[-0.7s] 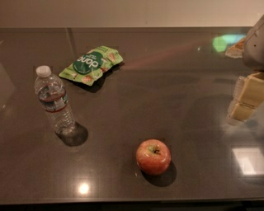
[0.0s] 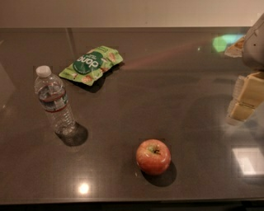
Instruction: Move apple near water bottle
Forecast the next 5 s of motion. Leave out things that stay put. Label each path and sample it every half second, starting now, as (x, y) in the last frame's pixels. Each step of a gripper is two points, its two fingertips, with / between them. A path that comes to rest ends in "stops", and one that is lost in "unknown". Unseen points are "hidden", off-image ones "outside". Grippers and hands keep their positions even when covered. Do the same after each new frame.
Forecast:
red apple: (153, 157) (153, 157) (153, 157) (153, 157) (153, 157) (153, 156) (151, 154) (147, 150) (139, 142) (129, 133) (112, 124)
robot gripper: (226, 54)/(232, 123) (209, 64)/(226, 138) (192, 74)/(221, 153) (171, 97)/(209, 178) (154, 112)/(194, 192) (143, 122)/(177, 193) (138, 131)/(160, 183) (132, 135)/(147, 173) (125, 128)/(137, 164) (115, 121)/(125, 155) (101, 113)/(108, 145)

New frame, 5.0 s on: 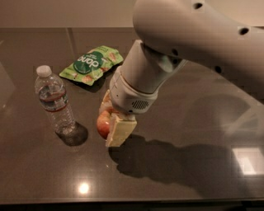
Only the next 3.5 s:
red apple: (112, 124) (106, 122) (101, 120) (95, 118) (90, 119) stops
robot gripper: (101, 113)/(108, 145) (96, 111)/(102, 142) (91, 108)/(96, 138) (86, 107)/(90, 136) (81, 108)/(85, 137) (80, 108)/(84, 136) (81, 98)/(90, 140) (81, 89)/(96, 144)

